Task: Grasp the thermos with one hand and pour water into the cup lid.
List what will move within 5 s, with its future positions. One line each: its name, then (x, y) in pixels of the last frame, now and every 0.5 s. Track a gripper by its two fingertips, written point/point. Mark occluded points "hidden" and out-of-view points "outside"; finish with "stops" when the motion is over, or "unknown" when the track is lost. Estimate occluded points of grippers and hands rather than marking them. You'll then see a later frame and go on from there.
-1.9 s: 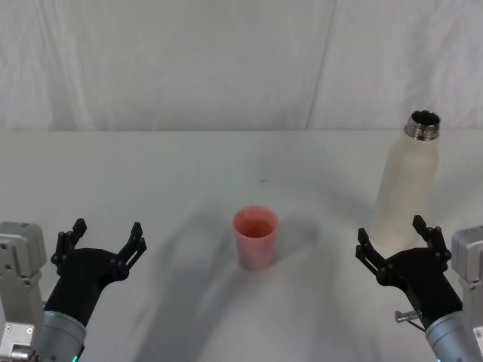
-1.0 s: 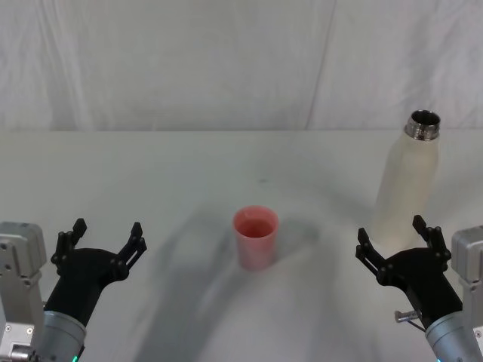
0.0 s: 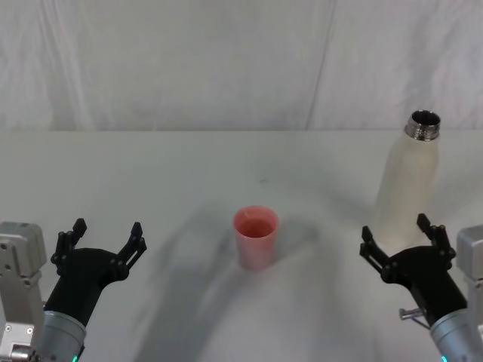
cream thermos with steel neck: (405, 186) (405, 186) (405, 186) (405, 186) (405, 186) (405, 186) (405, 186) (406, 184) (407, 169) (401, 149) (374, 135)
robot's right gripper: (364, 229)/(416, 219) (379, 211)/(429, 205) (386, 198)/(435, 193) (389, 190)/(437, 184) (387, 183)/(435, 177) (383, 177)/(430, 171) (381, 174)/(427, 167) (382, 174)/(426, 168) (384, 159)/(430, 151) (373, 148)/(419, 128) (343, 141)/(384, 104)

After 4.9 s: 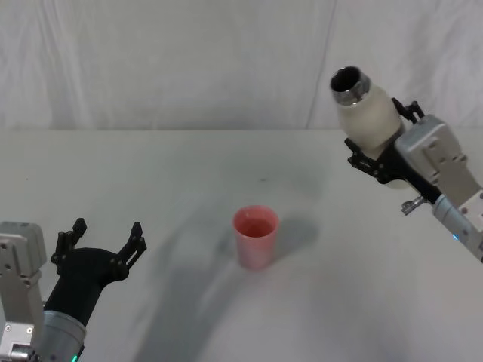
cream thermos with steel neck: (378, 132) (359, 145) (340, 159) (327, 175) (328, 186) (333, 182) (333, 179) (330, 180) (329, 185) (330, 186) (332, 182)
robot's right gripper: (349, 140)/(391, 105) (325, 151)/(359, 110) (310, 174)/(337, 131) (301, 192)/(324, 150) (303, 205)/(323, 163) (308, 202)/(327, 160) (313, 194)/(330, 151) (305, 200)/(319, 157) (306, 205)/(317, 163) (307, 209)/(315, 167) (310, 203)/(317, 163)

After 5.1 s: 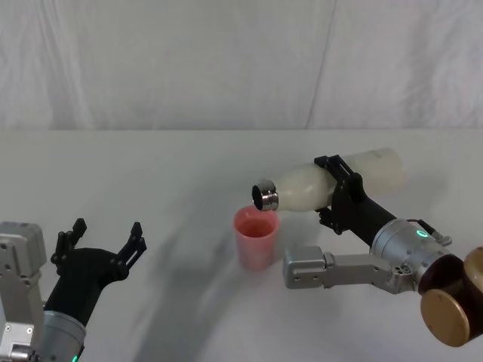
cream thermos with steel neck: (332, 181) (334, 179) (334, 179) (334, 179) (334, 179) (336, 176) (339, 174) (341, 172) (343, 170) (341, 170) (335, 172)
robot's right gripper: (311, 203)/(317, 162) (313, 202)/(317, 161) (313, 202)/(316, 161) (313, 202)/(316, 161) (313, 202)/(316, 161) (315, 202)/(317, 162) (317, 199)/(317, 159) (321, 194)/(322, 154) (322, 193)/(323, 153) (321, 194)/(322, 153) (312, 194)/(318, 153)

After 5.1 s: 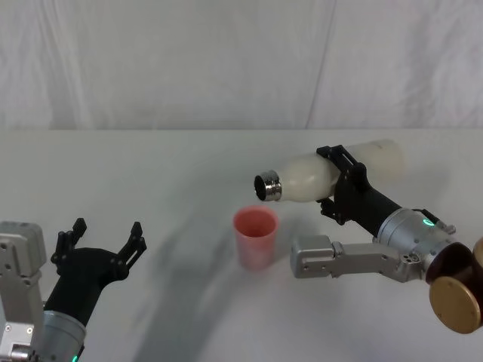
cream thermos with steel neck: (334, 172) (334, 167) (340, 163) (352, 158) (366, 162) (374, 164) (375, 164) (378, 166) (384, 170) (391, 177) (395, 183)
robot's right gripper: (312, 194)/(319, 153) (310, 186)/(327, 144) (314, 179)/(340, 138) (324, 171)/(358, 134) (336, 171)/(377, 140) (347, 170)/(392, 144) (346, 170)/(391, 143) (345, 169)/(390, 143) (356, 167)/(402, 147) (365, 174)/(412, 159) (370, 178)/(416, 167)

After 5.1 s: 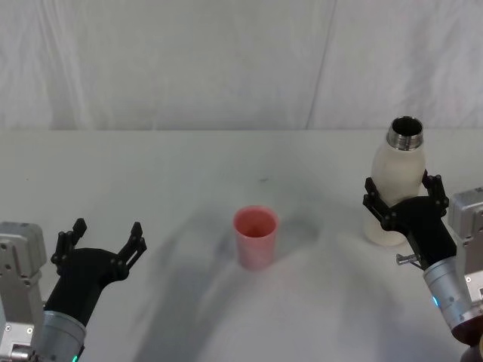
robot's right gripper: (369, 179)/(416, 168) (371, 179)/(418, 170) (372, 175)/(418, 165) (373, 173)/(419, 164) (377, 176)/(422, 169) (378, 176)/(424, 170) stops

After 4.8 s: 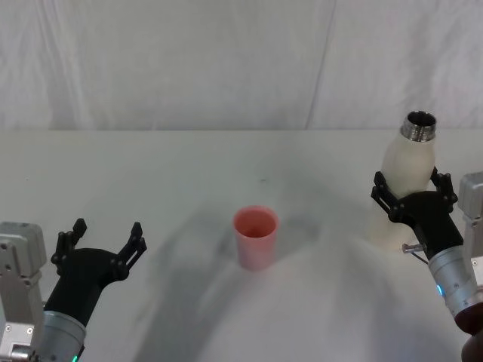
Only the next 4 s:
robot's right gripper: (378, 173)/(426, 166) (380, 175)/(428, 169) (382, 182)/(430, 175) (383, 189)/(432, 182) (387, 201)/(437, 193) (378, 217)/(427, 207) (358, 232)/(405, 218) (341, 245)/(386, 230) (338, 250)/(382, 234)

